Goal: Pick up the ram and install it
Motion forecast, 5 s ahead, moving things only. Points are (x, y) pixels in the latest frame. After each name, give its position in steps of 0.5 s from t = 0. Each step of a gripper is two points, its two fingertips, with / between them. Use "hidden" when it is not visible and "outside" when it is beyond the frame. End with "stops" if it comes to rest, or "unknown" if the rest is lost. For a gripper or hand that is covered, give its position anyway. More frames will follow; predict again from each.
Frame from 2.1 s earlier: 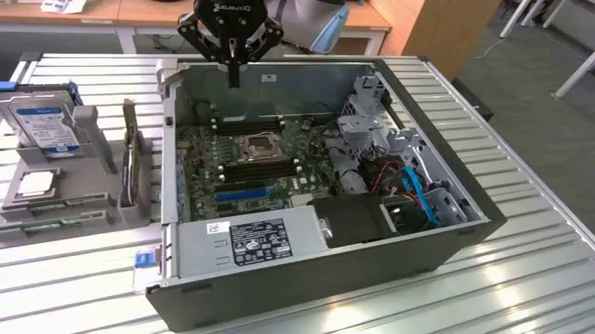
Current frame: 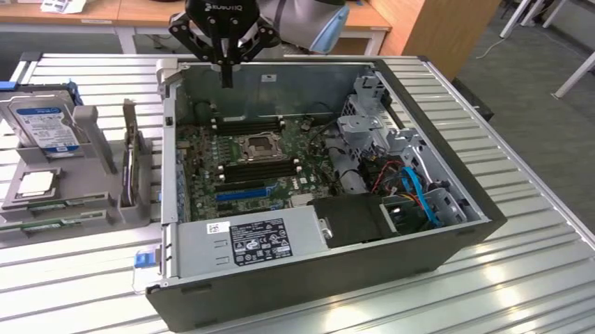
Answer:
black two-finger gripper: (225, 86)/(231, 86) (221, 86)/(227, 86) (217, 87)/(223, 87) (213, 87)/(219, 87) (209, 87)/(214, 87) (201, 87)/(207, 87) (194, 87)/(200, 87) (187, 87)/(193, 87) (179, 88)/(184, 88) (170, 88)/(176, 88) (161, 88)/(166, 88)

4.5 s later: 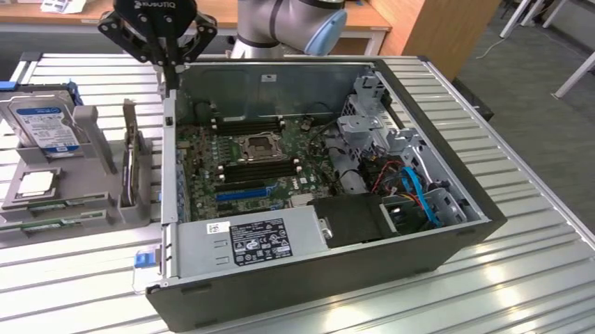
black two-finger gripper: (170, 88)/(176, 88) (161, 88)/(166, 88) (151, 88)/(157, 88) (141, 89)/(147, 89) (131, 89)/(137, 89) (121, 90)/(126, 90) (110, 90)/(116, 90) (99, 90)/(106, 90) (88, 91)/(95, 91) (77, 91)/(84, 91) (66, 91)/(72, 91)

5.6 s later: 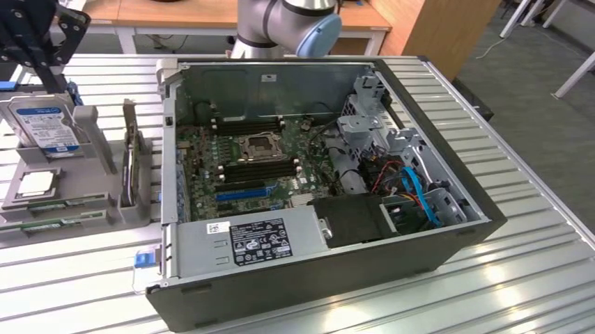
black two-finger gripper: (52, 92)/(59, 92) (39, 92)/(45, 92) (26, 93)/(32, 93) outside outside outside outside outside outside outside outside

